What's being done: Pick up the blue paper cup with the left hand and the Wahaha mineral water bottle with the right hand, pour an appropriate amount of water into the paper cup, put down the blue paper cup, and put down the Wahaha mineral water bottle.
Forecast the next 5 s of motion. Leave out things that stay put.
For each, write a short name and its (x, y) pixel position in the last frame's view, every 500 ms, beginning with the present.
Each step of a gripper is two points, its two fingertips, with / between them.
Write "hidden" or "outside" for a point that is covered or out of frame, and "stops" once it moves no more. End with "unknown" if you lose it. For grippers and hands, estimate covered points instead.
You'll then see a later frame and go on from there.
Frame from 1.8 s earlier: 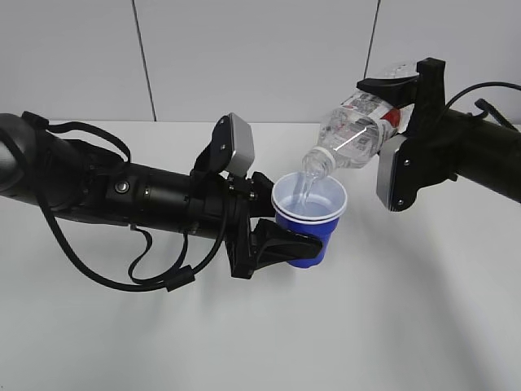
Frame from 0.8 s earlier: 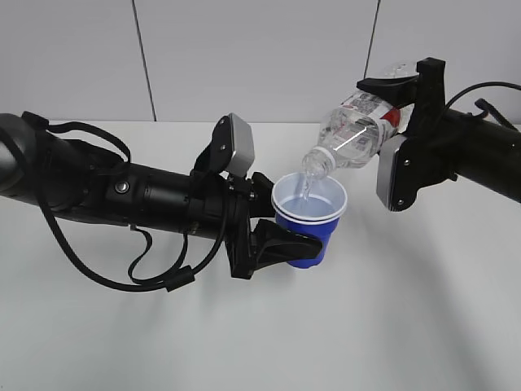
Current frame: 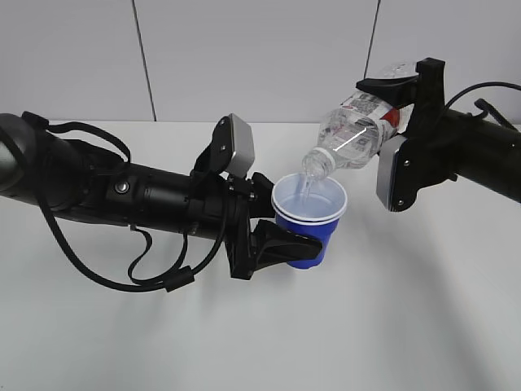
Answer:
blue paper cup: (309, 220) (308, 214) (297, 197) (274, 177) (228, 156) (197, 136) (186, 128) (186, 125) (178, 136) (170, 148) (162, 159)
clear water bottle with red label: (367, 120) (371, 104) (398, 77) (424, 66) (431, 96) (430, 99) (429, 105) stops
robot's left gripper: (311, 217)/(320, 248) (311, 213)/(321, 244) (308, 199)/(322, 226) (278, 175)/(294, 196) (230, 154)/(246, 170) (200, 130)/(219, 148) (189, 127)/(211, 142) (188, 121)/(210, 136) (174, 124)/(198, 135) (158, 138)/(184, 148) (162, 161)/(188, 171)
robot's right gripper: (359, 121)/(362, 84) (356, 109)/(368, 68) (372, 73)/(405, 40) (392, 86)/(430, 67) (395, 110)/(432, 94) (392, 111)/(428, 97) (391, 120)/(427, 107) stops

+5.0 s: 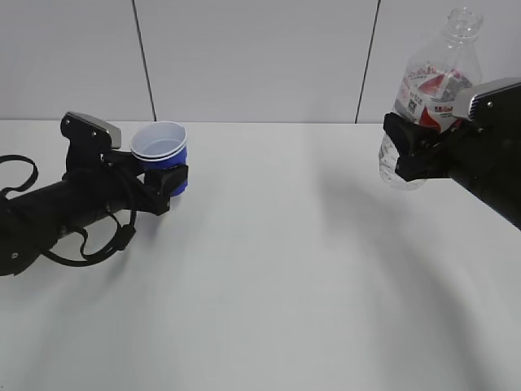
blue paper cup: (162, 158) (157, 166) (152, 174) (147, 181) stops
robot's left gripper: (162, 160)/(187, 170) (159, 179)/(184, 190) (146, 188)/(173, 196) (146, 190)/(172, 198) (146, 190)/(177, 200) (142, 197)/(176, 208) (115, 205)/(151, 217) (67, 171)/(109, 183) outside/(41, 134) outside outside

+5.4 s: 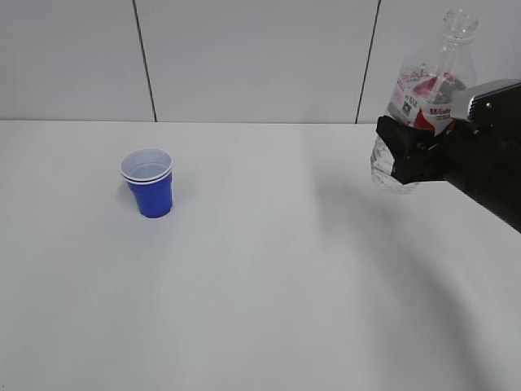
clear water bottle with red label: (422, 109) (406, 116) (390, 122) (373, 128) (370, 135) (367, 139) (366, 141) (369, 143) stops
robot's right gripper: (383, 123)/(417, 110) (381, 127)/(415, 114) (361, 117)/(391, 106) (344, 139)/(371, 131) (341, 151)/(367, 143) (339, 151)/(365, 144) (333, 152)/(366, 138) (341, 154)/(377, 139) (355, 176)/(393, 163) (371, 184)/(410, 171) (407, 156)/(452, 140)

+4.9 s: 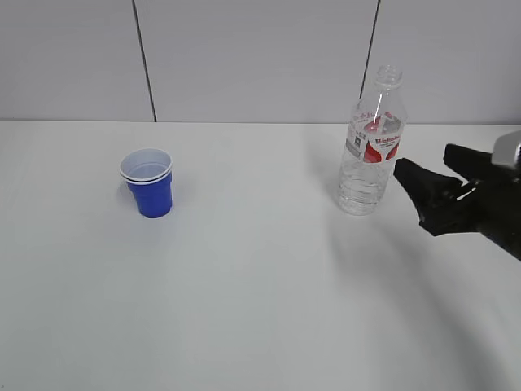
robot's right gripper: (400, 166)/(444, 151) (437, 134)/(488, 115) outside outside stops

